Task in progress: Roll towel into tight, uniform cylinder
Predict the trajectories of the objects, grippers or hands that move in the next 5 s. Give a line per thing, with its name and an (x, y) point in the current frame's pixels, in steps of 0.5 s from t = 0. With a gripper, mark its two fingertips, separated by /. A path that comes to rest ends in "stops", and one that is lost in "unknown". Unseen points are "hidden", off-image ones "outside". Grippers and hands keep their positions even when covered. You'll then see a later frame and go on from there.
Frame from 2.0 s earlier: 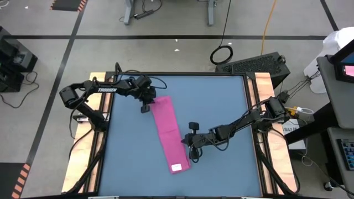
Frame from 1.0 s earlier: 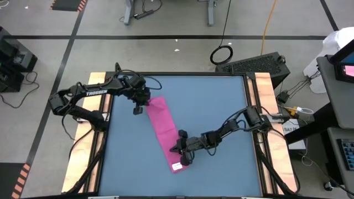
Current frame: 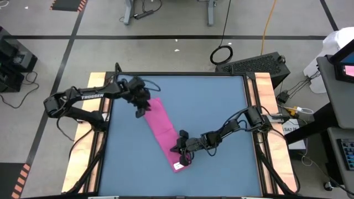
robot's left gripper: (151, 107)/(151, 110) (145, 108)/(145, 111) (154, 103)/(154, 106) (152, 102)/(153, 104) (151, 93)/(152, 96) (156, 98)/(157, 101) (162, 93)/(162, 95) (159, 109)/(159, 111) (155, 106)/(155, 109) (157, 111)/(158, 114) (153, 115)/(154, 117)

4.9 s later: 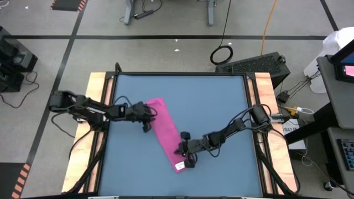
pink folded towel: (166, 134) (165, 134) (166, 133) (168, 133) (168, 133) (169, 132) (172, 128) (173, 127) (173, 127) (175, 127) (176, 128)
robot's left gripper: (155, 116)/(156, 119) (149, 107)/(151, 109) (154, 105)/(156, 107) (150, 109)/(152, 111) (148, 112)/(150, 114) (153, 108)/(155, 111) (155, 102)/(157, 105) (156, 104)/(157, 106) (155, 106)/(157, 108) (156, 107)/(157, 110) (160, 112)/(161, 115)
robot's right gripper: (174, 153)/(174, 153) (174, 152)/(174, 152) (172, 148)/(172, 148) (165, 114)/(165, 114) (163, 115)/(163, 115) (170, 115)/(170, 115) (173, 109)/(173, 109) (177, 101)/(177, 101) (181, 104)/(181, 104) (184, 103)/(184, 103) (191, 127)/(191, 127)

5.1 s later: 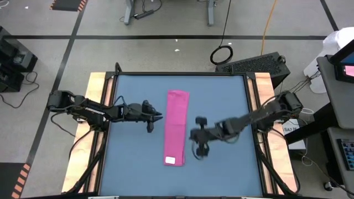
robot's left gripper: (162, 115)/(163, 118) (163, 135)/(163, 138) (165, 153)/(164, 160) (166, 159)/(165, 167) (163, 160)/(161, 167) (166, 159)/(163, 167) (166, 160)/(163, 168) (166, 160)/(164, 168) (167, 160)/(166, 167) (168, 159)/(168, 160) (170, 157)/(170, 157)
robot's right gripper: (189, 137)/(189, 137) (187, 161)/(187, 161) (184, 168)/(183, 165) (185, 170)/(184, 163) (185, 170)/(184, 163) (185, 169)/(184, 163) (185, 169)/(184, 162) (185, 169)/(184, 162) (185, 169)/(184, 163) (185, 169)/(184, 163) (187, 164)/(186, 155)

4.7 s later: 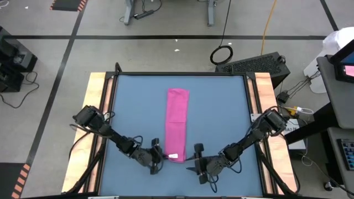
robot's left gripper: (169, 158)/(169, 158) (171, 156)/(171, 156) (171, 156)/(171, 156) (171, 156)/(171, 157) (171, 158)/(170, 159) (170, 155)/(169, 166) (170, 156)/(169, 169) (172, 155)/(173, 167) (172, 155)/(173, 160) (173, 160)/(173, 160) (176, 162)/(176, 163)
robot's right gripper: (186, 168)/(185, 161) (185, 161)/(185, 152) (184, 161)/(184, 153) (184, 159)/(184, 154) (183, 157)/(183, 157) (182, 157)/(183, 157) (181, 155)/(181, 155) (181, 155)/(181, 155) (181, 155)/(181, 155) (182, 157)/(182, 156) (189, 169)/(188, 160)

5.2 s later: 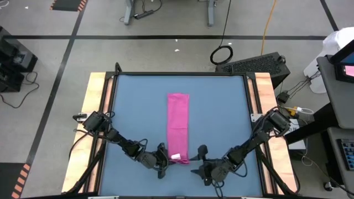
robot's left gripper: (176, 163)/(176, 164) (176, 165)/(176, 165) (176, 165)/(176, 165) (175, 165)/(175, 165) (174, 162)/(174, 167) (169, 157)/(170, 168) (174, 160)/(174, 169) (174, 156)/(174, 164) (175, 157)/(175, 158) stops
robot's right gripper: (190, 170)/(188, 160) (187, 167)/(185, 158) (187, 166)/(185, 159) (186, 162)/(185, 161) (186, 156)/(186, 156) (185, 155)/(185, 155) (185, 156)/(185, 156) (185, 156)/(185, 156) (186, 157)/(186, 155) (190, 166)/(189, 158) (187, 161)/(187, 153)

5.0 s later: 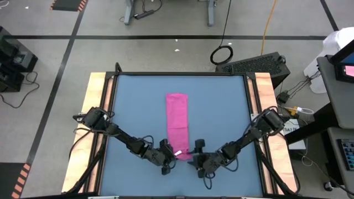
robot's left gripper: (175, 159)/(175, 160) (175, 160)/(175, 160) (174, 157)/(174, 164) (173, 159)/(173, 169) (175, 155)/(174, 164) (171, 159)/(171, 167) (174, 155)/(173, 163) (171, 155)/(171, 162) (174, 158)/(173, 166) (173, 156)/(173, 162) (173, 152)/(174, 157)

